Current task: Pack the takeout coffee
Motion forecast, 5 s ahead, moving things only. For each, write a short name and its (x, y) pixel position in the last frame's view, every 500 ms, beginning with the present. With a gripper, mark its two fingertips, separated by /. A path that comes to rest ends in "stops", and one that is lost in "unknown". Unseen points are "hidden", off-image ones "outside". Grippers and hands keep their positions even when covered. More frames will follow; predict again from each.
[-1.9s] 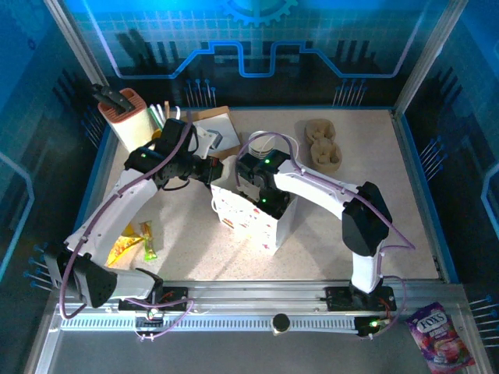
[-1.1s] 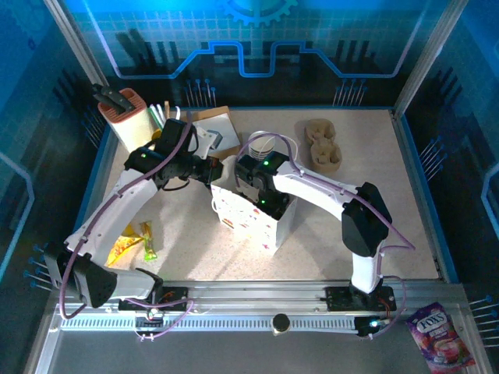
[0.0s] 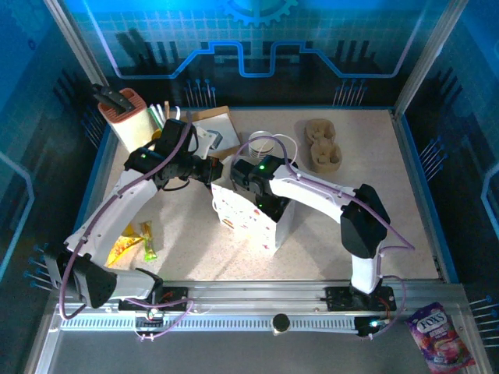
robot's left gripper: (222, 170)/(223, 171) (222, 170)/(222, 171) (222, 170)/(222, 171) (222, 170)/(222, 170) (222, 170)/(222, 170) (222, 170)/(222, 170) (222, 170)/(222, 170) (219, 170)/(224, 172) (216, 168)/(227, 172) (210, 164)/(230, 171) (212, 170)/(233, 177)
robot's right gripper: (261, 229)/(275, 212) (258, 229)/(275, 209) (257, 229)/(274, 208) (252, 223)/(269, 203) (249, 217)/(267, 197) (246, 212)/(265, 191) (246, 197)/(265, 175) (263, 196)/(283, 173) (275, 205)/(295, 181) (288, 230)/(308, 209) (276, 226)/(294, 209)

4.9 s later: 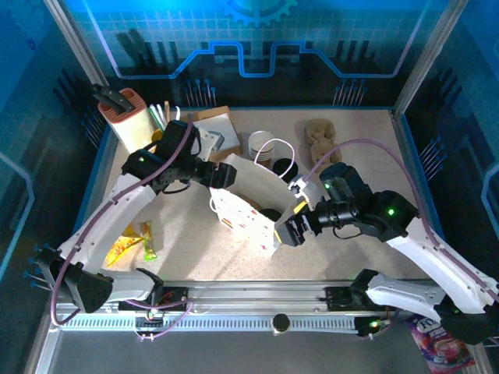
white printed paper bag: (254, 203) (254, 201) (257, 196) (261, 193) (263, 193) (265, 192) (267, 191) stops
robot's left gripper: (213, 169)/(233, 175) (214, 175)/(234, 181) (218, 176)/(237, 182) (228, 180)/(245, 187) (226, 178)/(244, 186) (215, 170)/(237, 179) (209, 170)/(232, 178) (204, 169)/(228, 176) (192, 168)/(218, 171) (197, 165)/(223, 168) (202, 171)/(224, 175)
robot's right gripper: (277, 230)/(295, 212) (272, 208)/(292, 196) (275, 183)/(296, 176) (276, 162)/(296, 157) (291, 161)/(318, 153) (295, 169)/(322, 159) (293, 163)/(320, 153) (287, 155)/(314, 144) (286, 153)/(313, 142) (288, 155)/(315, 144) (288, 156)/(316, 145)

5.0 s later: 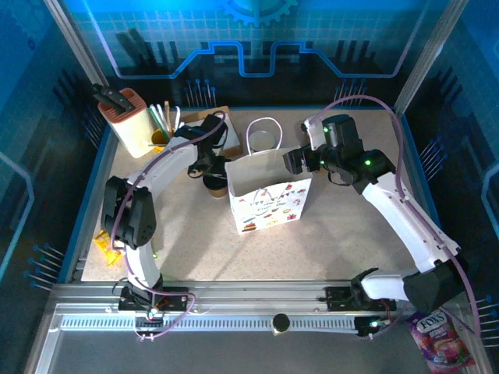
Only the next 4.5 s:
brown coffee cup with black lid: (216, 184) (216, 184) (215, 184) (211, 187) (207, 190) (204, 192) (199, 187) (189, 174) (186, 156) (189, 149)
robot's left gripper: (202, 171)/(224, 175) (203, 171)/(226, 176) (205, 173)/(225, 177) (193, 182)/(214, 187) (193, 184)/(214, 188) (193, 185)/(213, 188) (191, 182)/(210, 185) (177, 171)/(197, 172) (170, 154)/(191, 157) (170, 147)/(192, 155)
robot's right gripper: (288, 156)/(316, 145) (287, 157)/(314, 146) (285, 159)/(311, 147) (284, 159)/(311, 148) (284, 160)/(310, 148) (284, 160)/(310, 149) stops

